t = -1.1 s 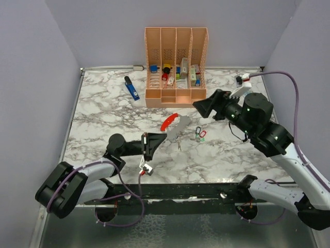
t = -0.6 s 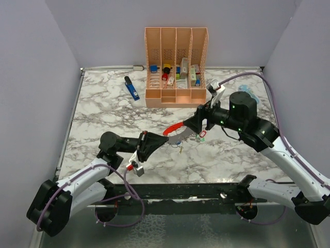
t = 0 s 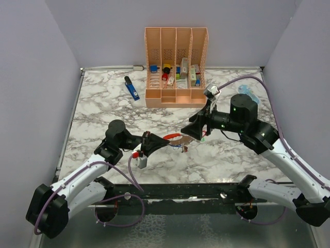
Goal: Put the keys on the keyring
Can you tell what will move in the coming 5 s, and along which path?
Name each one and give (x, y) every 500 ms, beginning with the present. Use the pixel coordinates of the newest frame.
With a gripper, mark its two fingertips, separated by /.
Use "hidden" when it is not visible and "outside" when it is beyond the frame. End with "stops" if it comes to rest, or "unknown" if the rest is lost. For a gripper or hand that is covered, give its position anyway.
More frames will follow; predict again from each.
grey keyring holder with red handle and tagged keys: (178, 139) (175, 141) (171, 141) (172, 153) (173, 155) (174, 151) (176, 147) (177, 144) (177, 144) (175, 139) (175, 131)
robot's left gripper: (170, 143)/(170, 143) (169, 144)/(169, 145) (164, 148)/(164, 148) (162, 160)/(162, 160) (162, 161)/(162, 161) (164, 156)/(164, 156) (165, 154)/(165, 154) (167, 150)/(167, 150) (167, 150)/(167, 150) (163, 140)/(163, 149) (154, 141)/(153, 152)
robot's right gripper: (181, 129)/(188, 120) (177, 135)/(183, 125) (179, 134)/(187, 128) (183, 132)/(186, 128) (183, 138)/(182, 135) (182, 140)/(182, 139) (181, 139)/(180, 138) (180, 141)/(179, 140) (180, 139)/(179, 139) (179, 137)/(179, 137) (179, 125)/(179, 125)

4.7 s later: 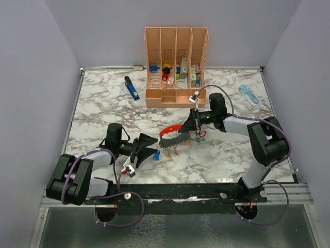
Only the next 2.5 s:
grey keyring holder with red handle and tagged keys: (174, 136) (176, 127) (176, 127) (171, 136) stops
robot's left gripper: (158, 141)/(158, 150) (152, 140)/(151, 151) (149, 134)/(148, 146) (147, 125)/(145, 135) (129, 98)/(139, 114) (115, 91)/(133, 100)
robot's right gripper: (179, 131)/(179, 131) (180, 123)/(181, 123) (183, 117)/(188, 115) (195, 111)/(206, 110) (200, 109)/(217, 109) (205, 107)/(223, 108)

